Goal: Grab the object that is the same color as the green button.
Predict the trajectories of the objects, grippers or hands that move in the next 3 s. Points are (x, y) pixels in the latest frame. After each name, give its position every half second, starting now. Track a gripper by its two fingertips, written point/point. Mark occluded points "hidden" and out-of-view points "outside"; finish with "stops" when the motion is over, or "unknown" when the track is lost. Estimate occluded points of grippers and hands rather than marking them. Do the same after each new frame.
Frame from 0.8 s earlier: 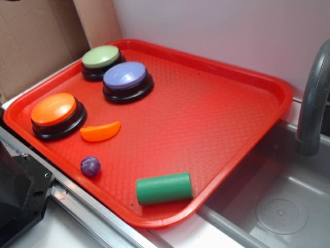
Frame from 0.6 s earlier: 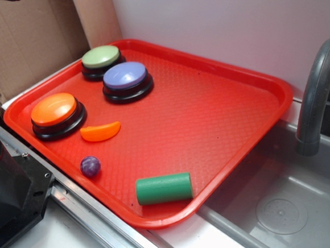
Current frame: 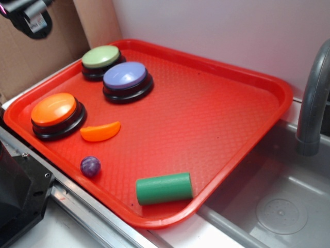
green cylinder block: (164, 189) (164, 189) (164, 189) (164, 189) (154, 174) (148, 164) (138, 130)
black robot gripper: (41, 34)/(23, 3) (87, 98)/(73, 53) (134, 169)/(125, 118) (164, 213)/(160, 162) (159, 206)/(155, 162) (152, 194)/(147, 157) (144, 156)/(137, 124)

